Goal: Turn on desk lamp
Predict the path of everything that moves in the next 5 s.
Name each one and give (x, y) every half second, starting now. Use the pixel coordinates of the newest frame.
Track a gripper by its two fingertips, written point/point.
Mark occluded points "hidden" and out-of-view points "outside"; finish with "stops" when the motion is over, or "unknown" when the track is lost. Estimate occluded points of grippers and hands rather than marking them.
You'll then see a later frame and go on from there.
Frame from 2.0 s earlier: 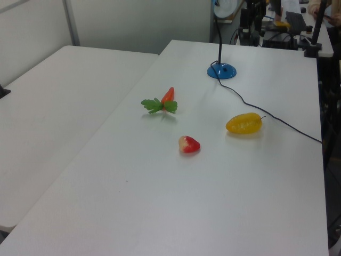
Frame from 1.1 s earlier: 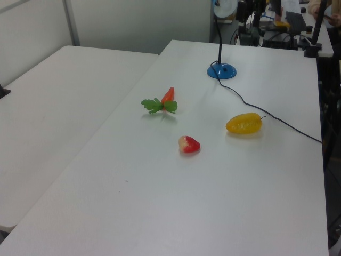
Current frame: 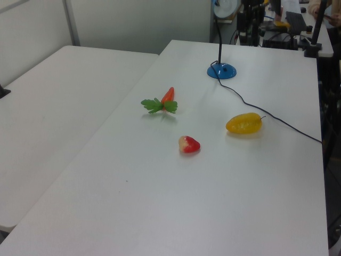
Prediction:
gripper: (255, 39)/(245, 44) (240, 45)/(240, 45) (235, 39)/(235, 39) (233, 45)/(232, 45) (231, 53)/(231, 53) (231, 60)/(231, 60) (229, 60)/(229, 60) (224, 63)/(224, 63) (225, 65)/(225, 65) stops

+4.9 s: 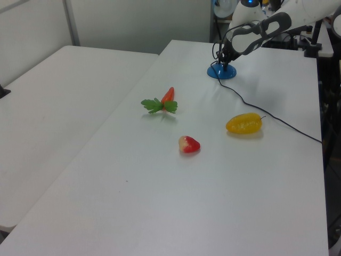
gripper: (225, 66)/(225, 67) (225, 67)/(225, 67) (225, 67)/(225, 67) (225, 67)/(225, 67) (225, 67)/(225, 67) (225, 67)/(225, 67) (225, 67)/(225, 67) (225, 67)/(225, 67) (221, 65)/(221, 65) (228, 63)/(228, 63) (245, 57)/(244, 57)

